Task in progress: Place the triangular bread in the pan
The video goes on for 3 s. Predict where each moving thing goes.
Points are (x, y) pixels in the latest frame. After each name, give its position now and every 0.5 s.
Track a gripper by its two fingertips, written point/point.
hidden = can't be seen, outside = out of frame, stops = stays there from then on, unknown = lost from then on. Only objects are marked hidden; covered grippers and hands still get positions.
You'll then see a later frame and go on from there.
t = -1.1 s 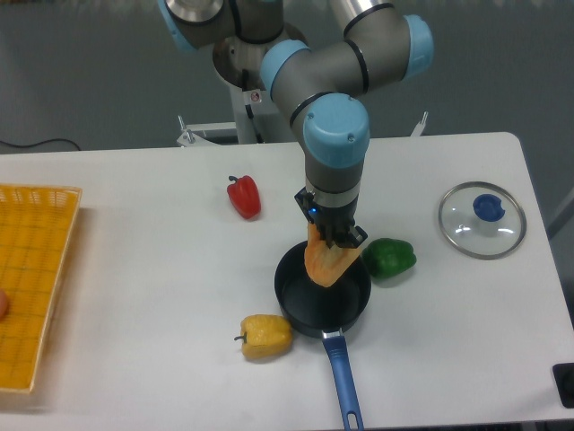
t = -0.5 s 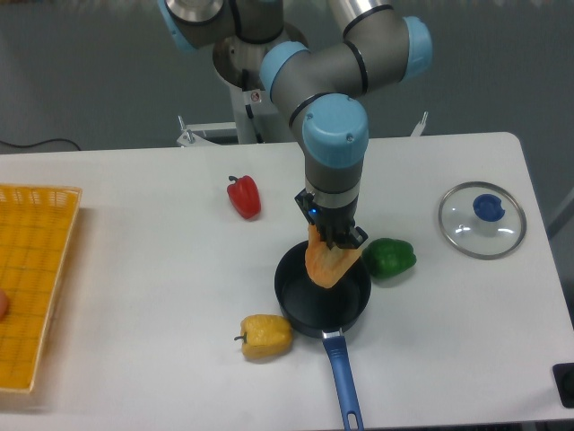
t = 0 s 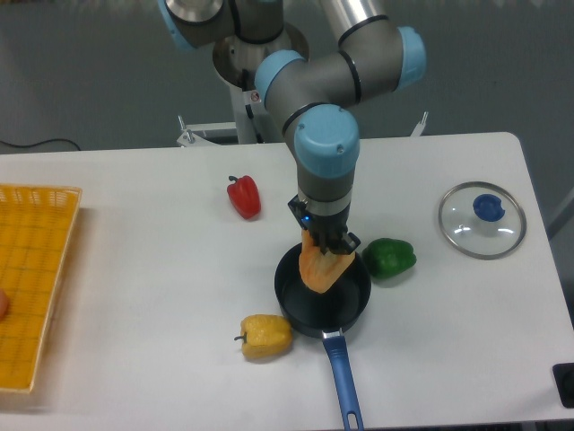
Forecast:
triangular bread slice: (324, 263) (322, 277) (323, 287) (328, 292) (339, 292) (344, 296) (340, 297)
robot gripper: (323, 256)/(331, 249) (321, 270)/(329, 263) (322, 280)/(330, 273) (327, 285)/(334, 278) (332, 284)/(342, 278) (324, 282)/(343, 280) (317, 283)/(339, 279)

